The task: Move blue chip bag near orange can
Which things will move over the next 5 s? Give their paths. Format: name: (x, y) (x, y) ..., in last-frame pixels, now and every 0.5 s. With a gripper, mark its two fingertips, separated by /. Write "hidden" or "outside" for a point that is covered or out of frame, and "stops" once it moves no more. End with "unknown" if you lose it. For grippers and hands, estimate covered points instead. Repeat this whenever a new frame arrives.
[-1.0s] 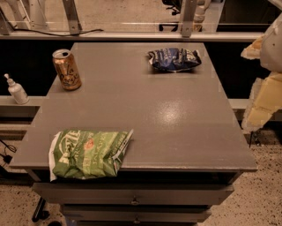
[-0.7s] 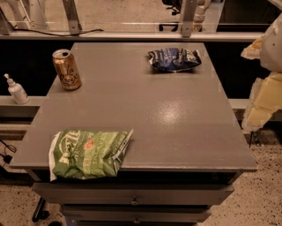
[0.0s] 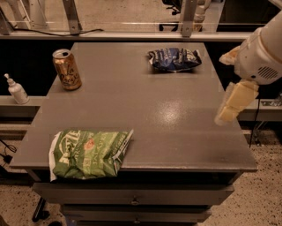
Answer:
blue chip bag: (175, 60) (175, 60) (175, 60) (175, 60) (175, 60) (175, 60) (175, 60) (173, 59) (173, 54) (167, 52) (156, 48)
robot gripper with yellow fingers: (218, 122)/(221, 60) (206, 105)/(215, 51) (197, 90)/(212, 40) (191, 83)/(210, 39) (187, 83)/(207, 40) (179, 80)/(200, 43) (174, 75)/(196, 45) (174, 71)/(188, 51) (179, 60)/(187, 49) (174, 56)/(181, 46) (164, 52)/(171, 41)

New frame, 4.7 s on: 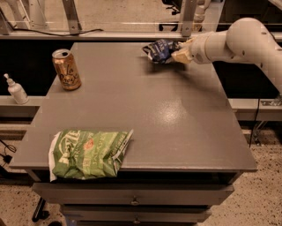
blue chip bag: (165, 51) (151, 46) (136, 49) (121, 56) (106, 63) (96, 69) (91, 72) (91, 72) (93, 72) (96, 72) (97, 72)
orange can: (67, 70) (67, 70) (67, 70) (67, 70) (67, 70) (59, 74) (57, 75) stops
robot gripper with yellow fingers: (172, 55)/(179, 45) (160, 50)/(167, 40) (146, 53)/(153, 42) (132, 59)/(138, 48) (118, 66)/(124, 54) (108, 71)/(113, 58) (103, 74)/(108, 62) (102, 74)/(108, 62) (102, 83)/(110, 58) (104, 91)/(118, 50) (121, 86)/(139, 42)

